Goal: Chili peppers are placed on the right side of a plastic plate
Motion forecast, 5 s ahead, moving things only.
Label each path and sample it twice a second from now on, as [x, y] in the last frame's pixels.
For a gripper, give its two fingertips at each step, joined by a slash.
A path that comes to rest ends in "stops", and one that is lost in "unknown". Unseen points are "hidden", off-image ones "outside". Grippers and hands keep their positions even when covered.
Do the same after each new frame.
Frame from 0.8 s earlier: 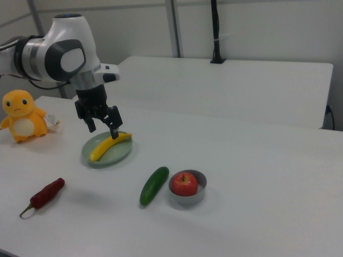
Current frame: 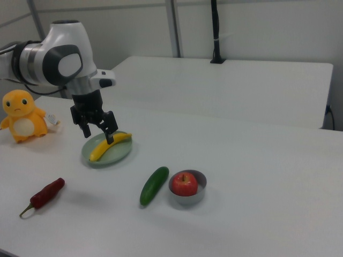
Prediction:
red chili pepper: [46, 194] [46, 194] [46, 194] [46, 194] [46, 193] [45, 193] [56, 182] [82, 155] [103, 139] [117, 138] [132, 136]
gripper: [110, 143]/[89, 138] [81, 162]/[59, 156] [47, 178]/[25, 173] [51, 191]/[29, 185] [51, 196]/[30, 190] [48, 201]/[40, 199] [56, 188]/[47, 187] [85, 157]/[77, 156] [113, 142]/[105, 142] [135, 136]/[127, 136] [138, 142]/[131, 142]

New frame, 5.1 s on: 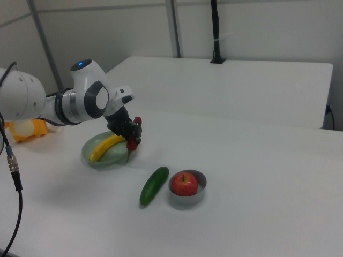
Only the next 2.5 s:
red chili pepper: [134, 135] [137, 145] [138, 149] stops
gripper: [138, 143]/[131, 142] [141, 144]/[130, 144] [145, 144]/[126, 144] [140, 128]/[121, 126] [117, 126]/[98, 120] [105, 126]/[85, 120]

